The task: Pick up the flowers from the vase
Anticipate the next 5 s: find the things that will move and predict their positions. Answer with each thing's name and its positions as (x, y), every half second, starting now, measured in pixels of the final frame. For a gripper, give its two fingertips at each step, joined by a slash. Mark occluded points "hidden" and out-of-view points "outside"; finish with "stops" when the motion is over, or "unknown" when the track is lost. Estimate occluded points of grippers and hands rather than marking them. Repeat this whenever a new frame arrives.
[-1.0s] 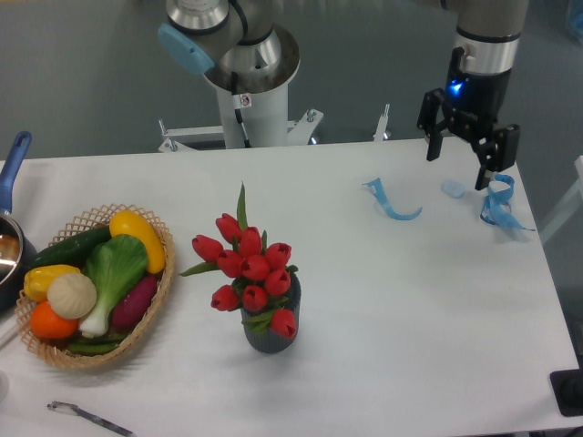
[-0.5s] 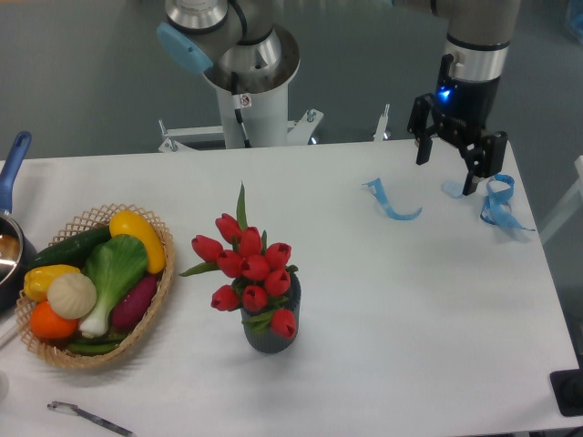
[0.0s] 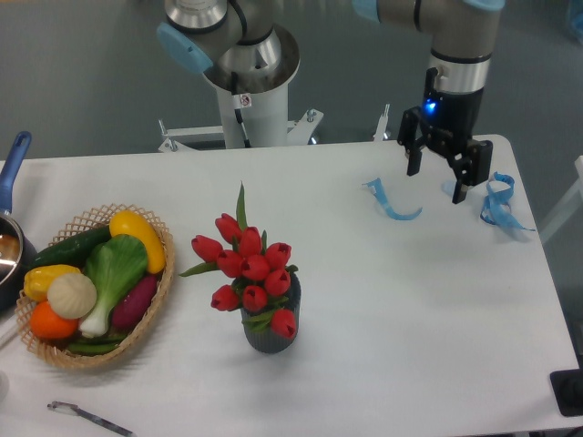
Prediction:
gripper: (457, 199)/(415, 174) (419, 220)/(376, 194) (368, 248)/(324, 218) (338, 264)/(295, 230) (302, 270)/(263, 233) (295, 280)/(256, 241) (284, 296)/(246, 256) (285, 308)/(247, 267) (271, 306)/(249, 281) (267, 303)/(248, 282) (265, 292)/(245, 272)

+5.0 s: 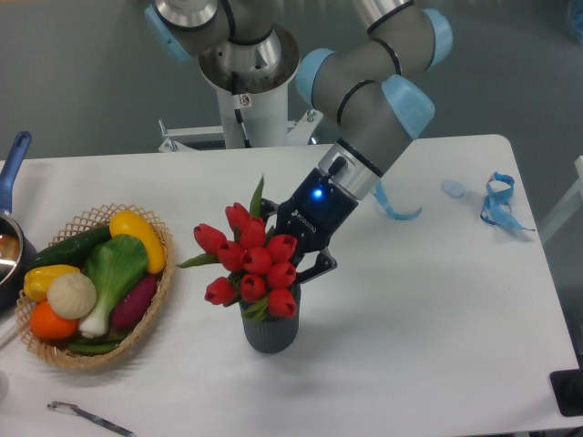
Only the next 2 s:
red tulip bouquet: (251, 261) (254, 244) (275, 227) (295, 210) (312, 197)
gripper: (265, 292)/(245, 272) (265, 280)/(243, 260) (265, 274)/(241, 253) (287, 260)/(259, 238) (318, 244)/(287, 221)

